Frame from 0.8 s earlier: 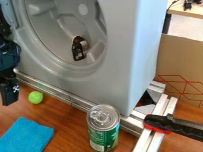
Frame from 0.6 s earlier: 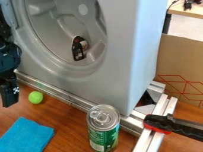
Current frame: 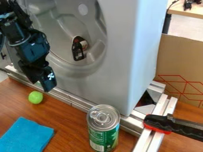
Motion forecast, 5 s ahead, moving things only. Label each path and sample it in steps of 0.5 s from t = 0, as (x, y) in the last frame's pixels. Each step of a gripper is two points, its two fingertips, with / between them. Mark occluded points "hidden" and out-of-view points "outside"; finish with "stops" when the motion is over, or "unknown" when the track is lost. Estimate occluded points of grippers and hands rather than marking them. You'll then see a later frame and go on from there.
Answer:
small black bottle: (78, 51) (78, 51) (78, 51) (78, 51) (72, 52) (65, 53) (57, 54) (29, 59) (2, 67) (0, 72) hidden
black robot gripper: (50, 89)/(35, 82) (59, 72)/(43, 66) (67, 67)/(51, 61) (76, 63)/(59, 57) (72, 61)/(57, 56) (65, 60)/(53, 56) (59, 60)/(49, 57) (30, 65)/(24, 62) (3, 73)/(0, 69) (1, 77)/(0, 74) outside

